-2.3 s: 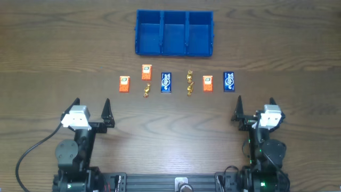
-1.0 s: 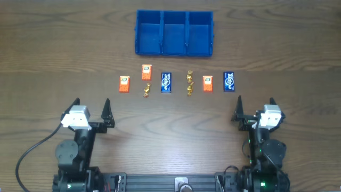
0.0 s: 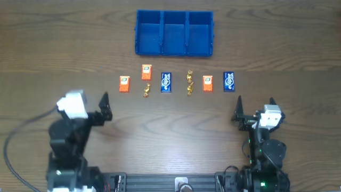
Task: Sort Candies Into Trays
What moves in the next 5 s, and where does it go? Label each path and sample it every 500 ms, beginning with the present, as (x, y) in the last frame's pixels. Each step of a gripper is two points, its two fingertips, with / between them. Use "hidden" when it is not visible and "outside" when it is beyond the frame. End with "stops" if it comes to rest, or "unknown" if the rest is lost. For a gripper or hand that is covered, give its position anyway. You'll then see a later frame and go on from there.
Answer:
orange Tic Tac box: (124, 84) (124, 84) (124, 84) (124, 84) (124, 84) (125, 78) (138, 43) (146, 28) (148, 37) (150, 42) (150, 42)
robot's left gripper: (82, 90)/(110, 92) (100, 62)/(124, 62) (118, 75)/(139, 77) (118, 77)/(137, 80) (124, 78)/(135, 80) (126, 76)/(134, 77) (137, 13)/(146, 13) (147, 22)/(155, 22) (141, 20)/(164, 21) (137, 18)/(164, 19) (138, 64)/(160, 64)

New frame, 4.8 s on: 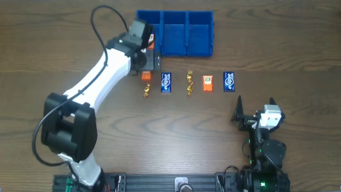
orange Tic Tac box: (147, 72) (147, 72) hidden hidden hidden hidden (149, 39) stops
robot's left gripper: (137, 59)/(161, 60) (140, 69)/(161, 70) (142, 70)/(159, 71) (149, 69)/(156, 69) (152, 15)/(161, 15) (147, 21)/(156, 22) (140, 20)/(164, 22) (167, 28)/(192, 30) (203, 71)/(226, 73) (205, 77)/(226, 77) (206, 80)/(223, 80)

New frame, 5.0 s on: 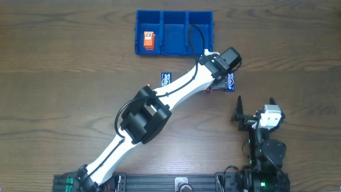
orange Tic Tac box: (208, 83) (208, 83) (208, 83) hidden hidden (149, 28) (148, 29) (148, 33) (147, 36) stops
robot's left gripper: (206, 80)/(223, 80) (207, 80)/(218, 80) (208, 79)/(216, 80) (190, 36)/(199, 36) (138, 3)/(147, 2) (148, 18)/(156, 18) (150, 18)/(158, 19) (147, 19)/(155, 19) (140, 19)/(164, 20) outside (60, 26)/(95, 24)

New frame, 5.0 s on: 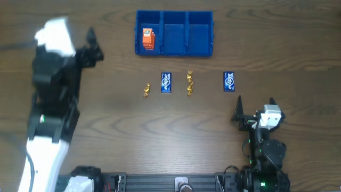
robot's left gripper: (60, 26)/(95, 24) (62, 79)/(94, 78) (69, 91)/(100, 91) (78, 96)/(107, 97) stops
robot's right gripper: (240, 97)/(270, 98) (240, 97)/(270, 98) (240, 97)/(270, 98) (240, 97)/(270, 98) (240, 97)/(270, 98) (243, 90)/(273, 92) (235, 67)/(263, 67) (217, 83)/(240, 84) (221, 83)/(241, 83) (225, 83)/(233, 82) (217, 59)/(225, 59)

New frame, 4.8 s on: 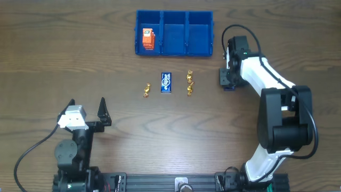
blue Eclipse gum pack: (229, 81) hidden hidden hidden hidden hidden (174, 39) stops
robot's right gripper: (225, 81)/(233, 81) (187, 17)/(197, 16) (174, 21)/(182, 20) (172, 24)/(180, 24) (159, 23)/(184, 23) (160, 49)/(187, 47) (154, 83)/(178, 81) (158, 86)/(175, 86) (165, 85)/(172, 85) (166, 14)/(174, 14) (168, 25)/(176, 25)

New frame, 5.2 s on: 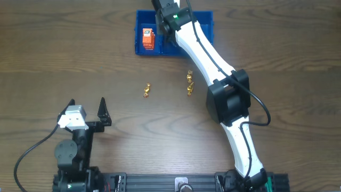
robot's right gripper: (168, 23)/(175, 22) (160, 23)/(185, 21) (156, 38)/(180, 34) (138, 87)/(161, 82) (138, 90)/(160, 89) (142, 89)/(156, 89) (144, 89)/(153, 89) (145, 90)/(153, 90) (147, 90)/(151, 90) (167, 41)/(172, 42) (201, 13)/(205, 13)

